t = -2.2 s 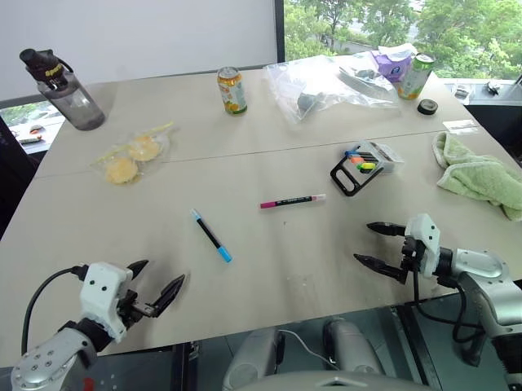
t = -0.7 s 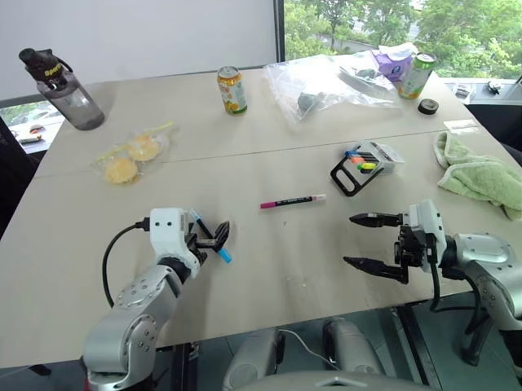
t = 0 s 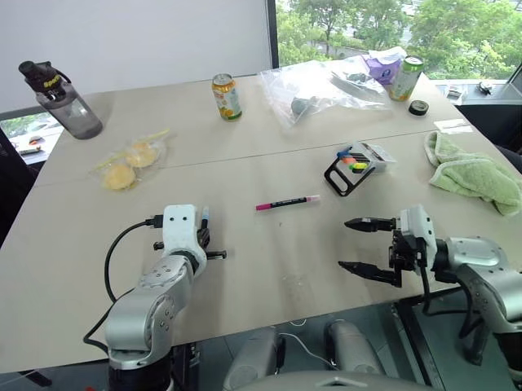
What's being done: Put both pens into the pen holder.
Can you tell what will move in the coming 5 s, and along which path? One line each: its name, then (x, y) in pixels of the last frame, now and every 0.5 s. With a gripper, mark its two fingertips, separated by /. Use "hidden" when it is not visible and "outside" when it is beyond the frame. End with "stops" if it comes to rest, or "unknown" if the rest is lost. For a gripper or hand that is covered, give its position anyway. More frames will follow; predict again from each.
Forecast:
blue and black pen: (203, 235) (227, 209) (251, 190) (264, 193) (267, 194) (267, 194) (276, 185) (300, 159) (331, 147) (350, 147) (359, 148)
left gripper: (199, 231)/(207, 230) (225, 199)/(233, 199) (251, 177)/(259, 178) (264, 180)/(272, 182) (268, 181)/(277, 184) (270, 182)/(279, 186) (260, 185)/(280, 197) (246, 192)/(269, 213) (240, 184)/(265, 216) (247, 169)/(271, 208) (253, 170)/(278, 210)
right gripper: (344, 223)/(338, 262) (311, 209)/(301, 240) (277, 201)/(268, 226) (259, 205)/(252, 223) (258, 208)/(252, 220) (259, 209)/(256, 218) (270, 197)/(268, 205) (296, 167)/(293, 175) (327, 146)/(325, 156) (345, 142)/(345, 151) (356, 135)/(355, 155)

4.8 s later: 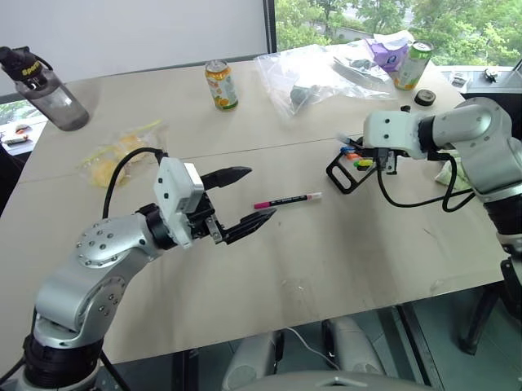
pink and black pen: (292, 201) (292, 201) (292, 201) (292, 202) (292, 201) (289, 188) (299, 172) (327, 163) (356, 154) (366, 148) (364, 143)
left gripper: (252, 169)/(277, 209) (255, 171)/(280, 211) (255, 170)/(279, 205) (277, 177)/(290, 203) (289, 198)/(293, 204) (288, 186)/(292, 191) (284, 174)/(290, 182) (277, 172)/(287, 187) (271, 170)/(284, 192) stops
right gripper: (353, 143)/(353, 151) (360, 123)/(358, 162) (341, 135)/(328, 174) (369, 219)/(352, 249) (380, 213)/(358, 241) (352, 180)/(333, 197) (321, 146)/(310, 151) (326, 135)/(319, 143) (332, 124)/(328, 134) (333, 127)/(332, 138) (335, 133)/(335, 145)

